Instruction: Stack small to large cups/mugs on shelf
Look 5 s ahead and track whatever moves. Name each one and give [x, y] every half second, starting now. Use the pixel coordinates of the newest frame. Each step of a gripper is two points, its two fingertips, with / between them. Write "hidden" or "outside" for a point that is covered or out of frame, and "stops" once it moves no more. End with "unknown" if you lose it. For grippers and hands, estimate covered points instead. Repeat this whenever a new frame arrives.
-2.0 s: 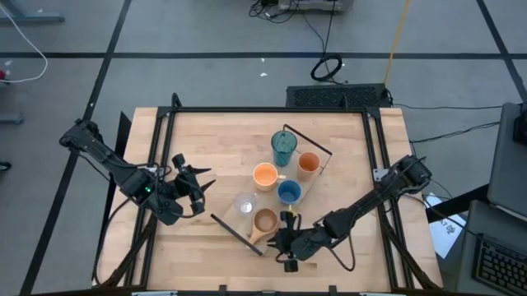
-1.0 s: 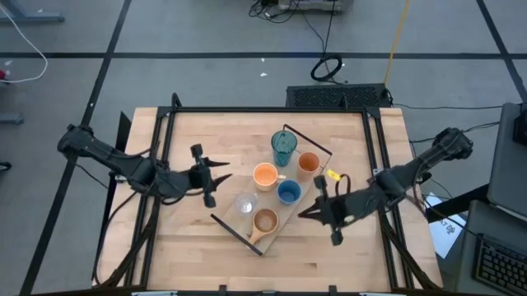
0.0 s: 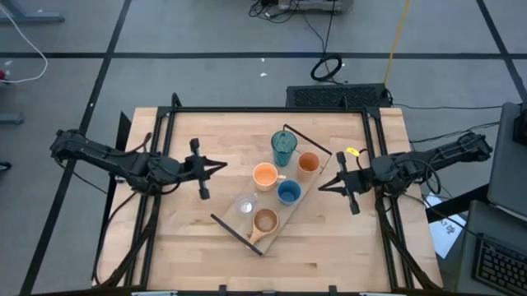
robot's left gripper: [228, 164]/[228, 165] [222, 166]/[222, 166] [221, 164]/[221, 165] [222, 163]/[222, 163] [222, 163]/[222, 164] [222, 163]/[222, 163] [222, 163]/[222, 164] [222, 163]/[222, 164] [214, 162]/[214, 162] [215, 168]/[215, 169] [215, 172]/[215, 172]
robot's right gripper: [318, 189]/[318, 189] [321, 190]/[321, 190] [323, 193]/[323, 193] [326, 192]/[326, 192] [329, 191]/[329, 191] [332, 189]/[332, 189] [332, 181]/[332, 181] [329, 177]/[329, 177] stops

